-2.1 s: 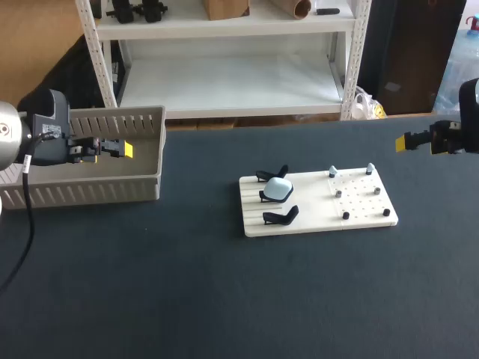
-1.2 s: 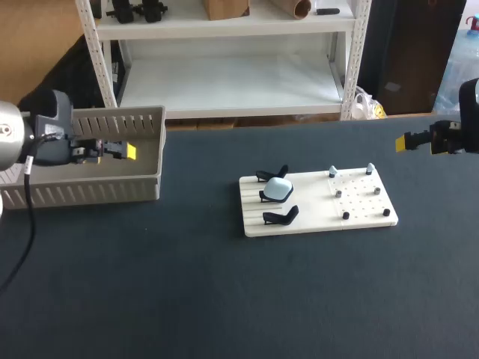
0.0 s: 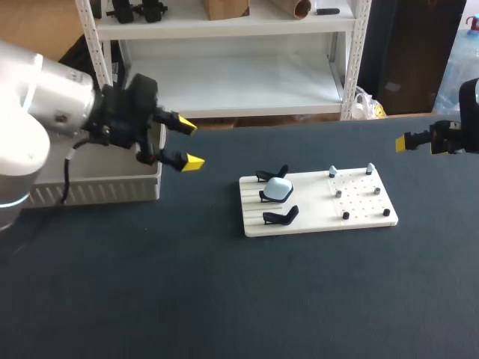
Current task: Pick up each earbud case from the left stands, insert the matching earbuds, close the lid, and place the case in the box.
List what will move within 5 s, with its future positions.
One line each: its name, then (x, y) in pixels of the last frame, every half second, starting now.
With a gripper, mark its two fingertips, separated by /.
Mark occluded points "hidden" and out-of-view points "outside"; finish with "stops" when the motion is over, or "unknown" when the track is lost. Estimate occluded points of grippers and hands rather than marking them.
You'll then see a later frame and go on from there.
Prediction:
robot's left gripper: (194, 132)/(201, 163) (223, 151)/(223, 183) (239, 170)/(239, 187) (251, 181)/(251, 196) (263, 182)/(263, 196) (268, 179)/(268, 193) (271, 181)/(271, 193) (273, 183)/(274, 194) stops

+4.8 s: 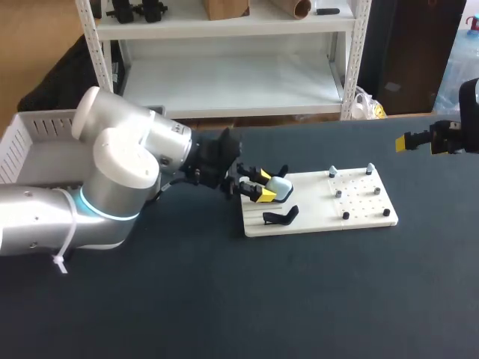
light blue earbud case: (278, 188) (278, 187) (273, 168) (269, 163) (268, 164) (276, 168) (284, 169) stops
robot's left gripper: (273, 184)/(273, 196) (275, 187)/(276, 194) (270, 170)/(271, 178) (267, 163)/(267, 170) (266, 164)/(266, 171) (275, 167)/(275, 175) (284, 169)/(284, 177) stops
robot's right gripper: (399, 147)/(432, 150) (399, 147)/(432, 150) (399, 147)/(432, 150) (399, 147)/(432, 150) (399, 147)/(432, 150) (399, 147)/(432, 150) (378, 166)/(409, 162) (346, 185)/(377, 175) (314, 186)/(345, 176) (291, 185)/(322, 176) (284, 181)/(316, 173)

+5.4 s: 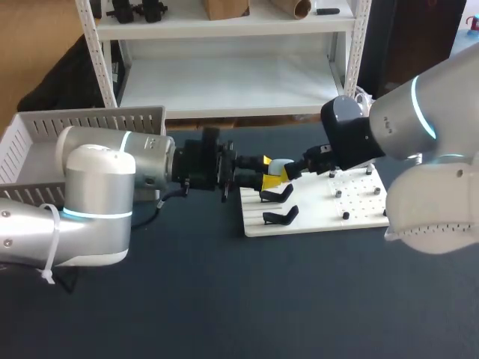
robot's right gripper: (285, 178)/(317, 171) (286, 174)/(318, 168) (297, 157)/(329, 149) (348, 163)/(382, 149) (361, 174)/(395, 155) (364, 172)/(382, 162) (367, 171)/(383, 162) (367, 171)/(381, 164) (370, 172)/(381, 166) (371, 170)/(377, 167) (378, 164)/(384, 161)

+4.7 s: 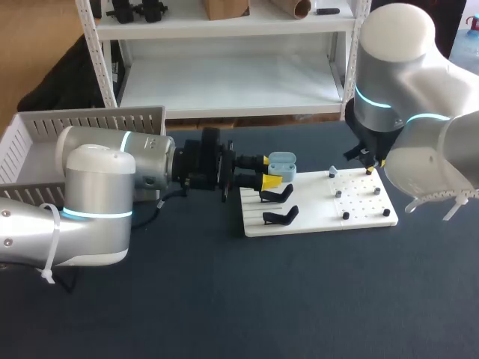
light blue earbud case: (282, 168) (282, 168) (282, 168) (282, 168) (282, 168) (282, 168) (282, 168) (285, 168) (292, 169) stops
light blue earbud: (376, 165) (376, 161) (353, 157) (336, 159) (317, 158) (306, 156) (295, 153) (292, 153) (294, 152) (297, 157) (297, 162)
robot's left gripper: (281, 169)/(281, 178) (281, 169)/(281, 178) (281, 169)/(281, 178) (281, 169)/(281, 178) (281, 169)/(281, 178) (281, 169)/(281, 178) (281, 169)/(281, 178) (283, 170)/(283, 178) (291, 171)/(291, 180) stops
robot's right gripper: (372, 167)/(379, 164) (373, 165)/(380, 161) (342, 159)/(351, 156) (338, 163)/(346, 159) (312, 160)/(321, 159) (299, 158)/(308, 157) (294, 157)/(303, 157) (292, 153)/(301, 154) (293, 154)/(301, 155) (298, 161)/(307, 162) (298, 165)/(307, 166)

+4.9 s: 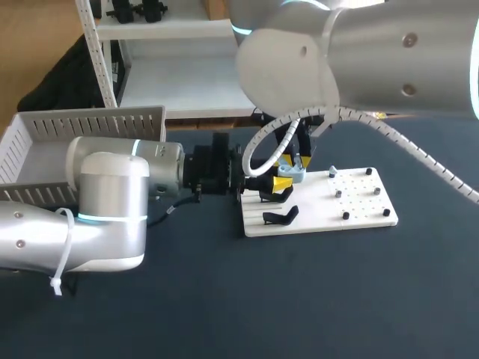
robot's right gripper: (298, 165)/(306, 166) (299, 167)/(307, 168) (299, 167)/(307, 168) (299, 168)/(309, 169) (285, 156)/(320, 161) (281, 170)/(325, 175) (292, 174)/(330, 180) (295, 172)/(333, 177) (291, 156)/(331, 163) (320, 124)/(357, 133) (332, 143)/(358, 152)

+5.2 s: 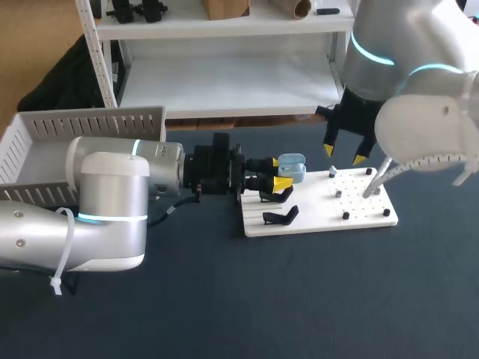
light blue earbud: (333, 171) (333, 171) (333, 171) (333, 171) (333, 171) (333, 171) (335, 168) (351, 158) (357, 144) (335, 144) (318, 149)
robot's right gripper: (334, 153)/(355, 160) (332, 165)/(351, 170) (327, 168)/(345, 173) (329, 169)/(342, 173) (329, 171)/(341, 175) (331, 173)/(338, 175) (333, 169)/(340, 171) (349, 159)/(356, 161) (354, 145)/(362, 147) (330, 142)/(339, 142) (311, 149)/(319, 149)

